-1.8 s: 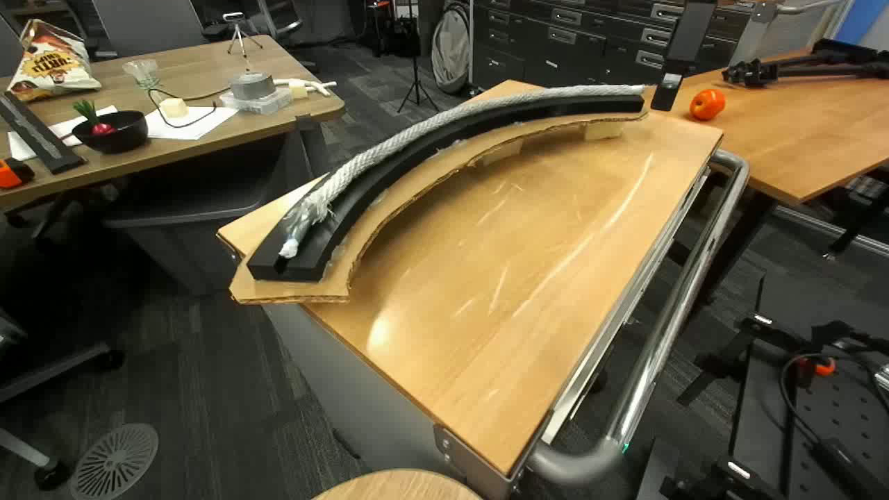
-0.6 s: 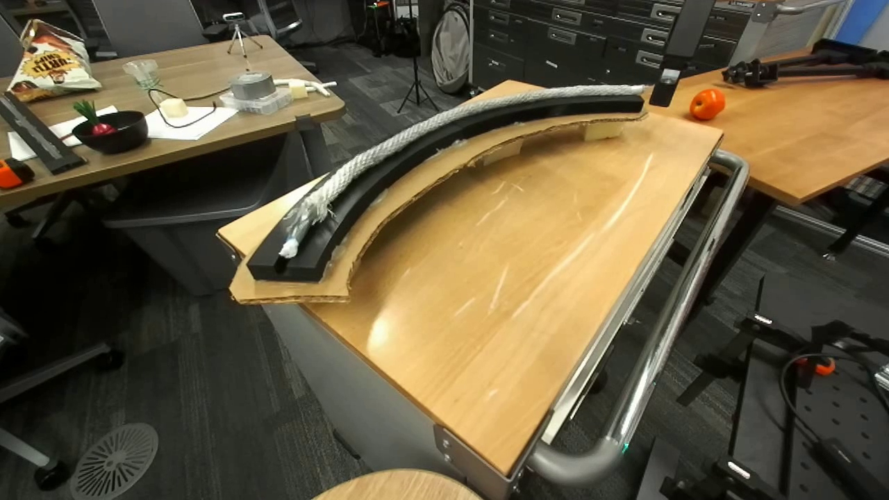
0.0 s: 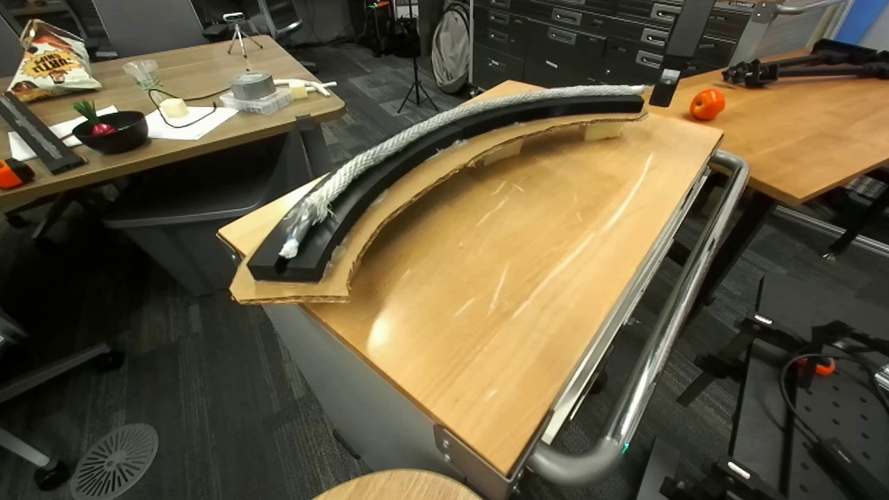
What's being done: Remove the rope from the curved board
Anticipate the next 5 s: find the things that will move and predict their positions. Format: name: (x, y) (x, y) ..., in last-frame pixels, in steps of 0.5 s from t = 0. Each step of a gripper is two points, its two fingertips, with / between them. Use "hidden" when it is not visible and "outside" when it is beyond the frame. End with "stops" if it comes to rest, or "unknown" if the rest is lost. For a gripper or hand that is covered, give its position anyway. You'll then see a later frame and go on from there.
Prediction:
gripper: (657, 106)/(659, 110) (650, 101)/(655, 109) (543, 38)/(562, 51) (507, 41)/(532, 55) outside outside (392, 11)/(440, 31) (384, 81)/(427, 104) (375, 92)/(416, 117) (371, 136)/(405, 159) (373, 154)/(386, 163)

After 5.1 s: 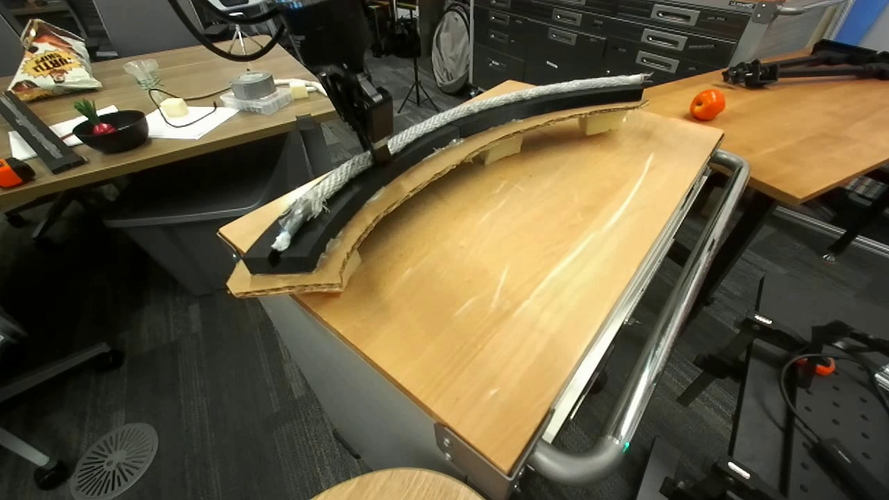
white braided rope: (424, 126) (428, 128) (465, 141) (506, 163) (528, 201) (528, 218) stops
gripper: (375, 156)/(384, 163) (385, 159)/(389, 161) (418, 130)/(423, 132) (506, 177)/(513, 177) (514, 212)/(524, 215) (535, 147)/(577, 170) (590, 100)/(663, 127) (512, 41)/(589, 71) (498, 36)/(563, 71) (585, 68)/(625, 99) (595, 87)/(636, 113)

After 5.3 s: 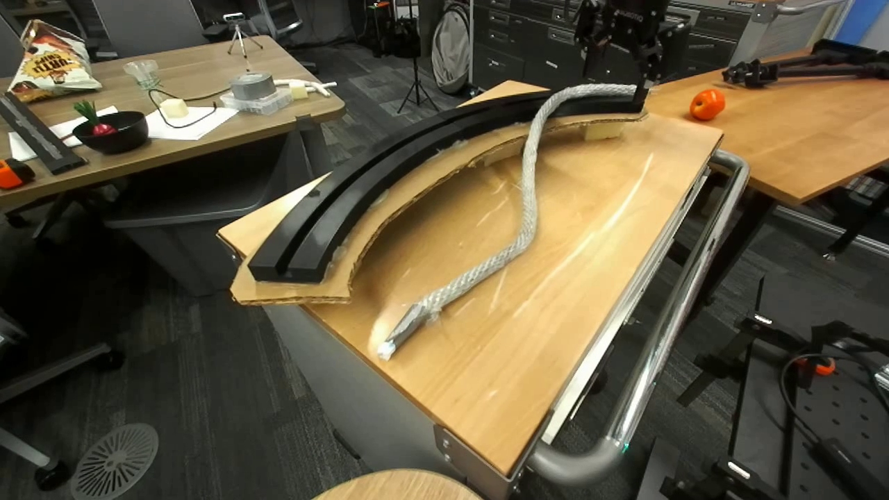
white braided rope: (528, 218) (528, 218) (528, 218) (528, 218) (528, 218) (529, 217) (527, 211) (519, 215) (506, 227) (496, 236) (496, 236)
gripper: (588, 80)/(635, 102) (592, 82)/(637, 101) (587, 70)/(629, 91) (570, 78)/(605, 98) (573, 96)/(586, 104) (583, 99)/(587, 101) (635, 95)/(639, 96) (618, 136)/(620, 137) (596, 122)/(602, 134) (664, 73)/(683, 98) (664, 75)/(684, 100)

